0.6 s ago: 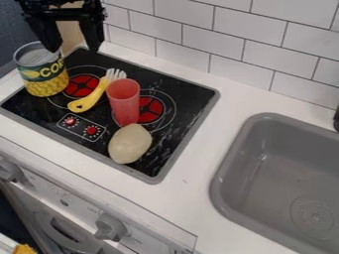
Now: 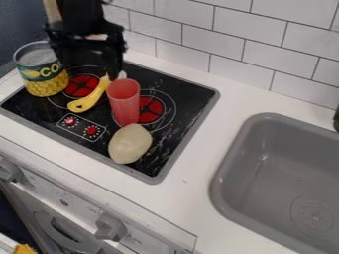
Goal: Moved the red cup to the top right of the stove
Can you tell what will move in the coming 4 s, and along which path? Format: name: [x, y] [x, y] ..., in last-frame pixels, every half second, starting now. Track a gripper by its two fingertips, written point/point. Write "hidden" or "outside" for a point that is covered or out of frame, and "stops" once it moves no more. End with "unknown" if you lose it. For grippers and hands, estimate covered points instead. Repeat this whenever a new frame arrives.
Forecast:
red plastic cup: [124, 102] [127, 103] [129, 103] [143, 94] [166, 80] [185, 70] [186, 78] [188, 85] [192, 86]
black robot gripper: [70, 74]/[113, 78] [87, 86]/[118, 88] [104, 97]/[122, 97] [124, 93]/[138, 92] [147, 80]/[161, 77] [166, 71]/[180, 67] [167, 79]/[185, 77] [166, 85]/[190, 85] [159, 84]/[195, 88]

